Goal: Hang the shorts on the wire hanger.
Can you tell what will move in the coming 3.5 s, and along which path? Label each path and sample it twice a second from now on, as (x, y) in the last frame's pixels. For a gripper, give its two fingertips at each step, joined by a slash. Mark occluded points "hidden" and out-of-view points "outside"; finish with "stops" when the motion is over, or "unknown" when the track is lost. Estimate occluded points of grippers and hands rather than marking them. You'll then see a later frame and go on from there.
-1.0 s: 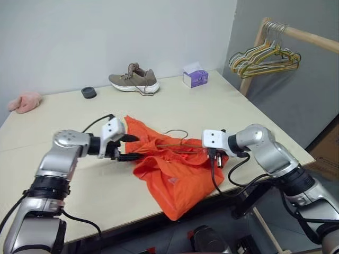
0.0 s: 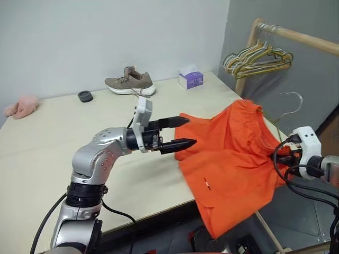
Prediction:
orange shorts: (235, 162) (274, 146) (313, 127) (316, 132) (319, 138) (320, 150) (322, 166) (327, 186)
left gripper: (190, 120)/(197, 141) (202, 112)/(213, 135) (211, 102)/(225, 126) (216, 102)/(230, 127) (221, 103)/(236, 128) (185, 114)/(205, 133) (122, 134)/(151, 141) (83, 146)/(118, 144)
right gripper: (270, 158)/(270, 155) outside outside outside outside outside outside (198, 124)/(223, 118)

